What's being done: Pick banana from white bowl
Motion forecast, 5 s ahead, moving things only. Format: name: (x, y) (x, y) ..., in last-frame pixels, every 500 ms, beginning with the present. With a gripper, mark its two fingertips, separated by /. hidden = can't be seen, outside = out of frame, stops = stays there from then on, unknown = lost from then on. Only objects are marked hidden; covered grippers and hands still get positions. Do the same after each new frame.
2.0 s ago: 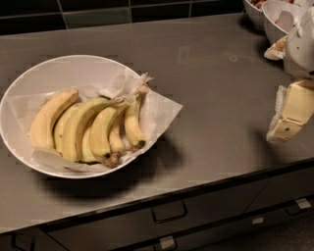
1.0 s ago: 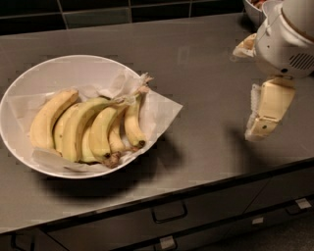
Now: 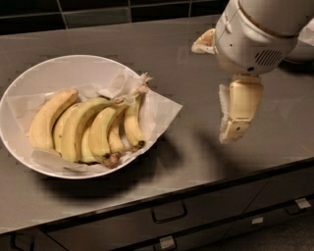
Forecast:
robot gripper: (193, 50)/(224, 141) (154, 47)/(198, 145) (128, 38)/(181, 146) (110, 36)/(168, 139) (81, 42)/(142, 126) (66, 40)/(128, 120) (66, 39)/(128, 119) (68, 49)/(128, 123) (70, 58)/(127, 129) (70, 66)/(126, 133) (67, 68)/(123, 132)

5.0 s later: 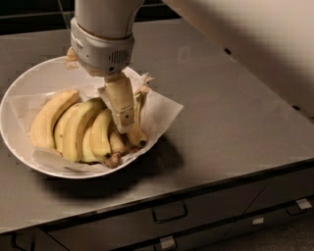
robot gripper: (67, 68)/(123, 132) (66, 79)/(119, 134) (62, 86)/(112, 135) (57, 88)/(106, 136) (61, 92)/(105, 137) (65, 97)/(104, 138) (72, 105)/(105, 138) (71, 104)/(102, 135) (70, 102)/(99, 132) (68, 101)/(96, 130) (65, 101)/(94, 130)

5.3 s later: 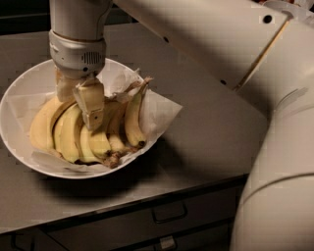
robot gripper: (63, 101)/(92, 130) (62, 102)/(92, 131) (62, 104)/(91, 132) (61, 106)/(89, 132) (59, 107)/(85, 130) (58, 106)/(85, 130) stops

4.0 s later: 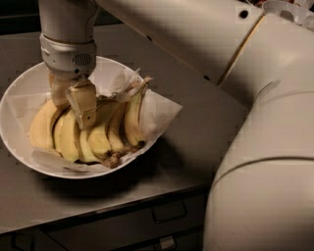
robot gripper: (58, 106)/(84, 129) (58, 106)/(84, 129) (58, 106)/(83, 129) (57, 106)/(83, 129) (61, 110)/(82, 130) (64, 114)/(82, 132) (63, 112)/(83, 134) (63, 110)/(84, 135) (63, 111)/(84, 135) (64, 115)/(84, 135) (64, 117)/(82, 135)

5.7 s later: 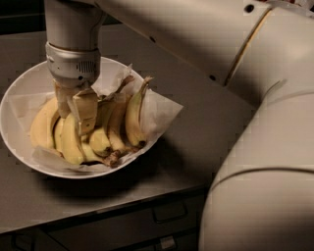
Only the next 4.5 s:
long yellow banana: (77, 125) (77, 125) (77, 126) (79, 128) (81, 128) (93, 126) (107, 118) (113, 104) (106, 92) (99, 84)
robot gripper: (64, 117)/(82, 135) (64, 118)/(82, 135) (65, 118)/(81, 134) (68, 117)/(83, 133) (73, 113)/(85, 129) (89, 107)/(101, 125) (111, 100)/(122, 118) (115, 83)/(126, 105) (107, 69)/(119, 92) (99, 60)/(112, 83)

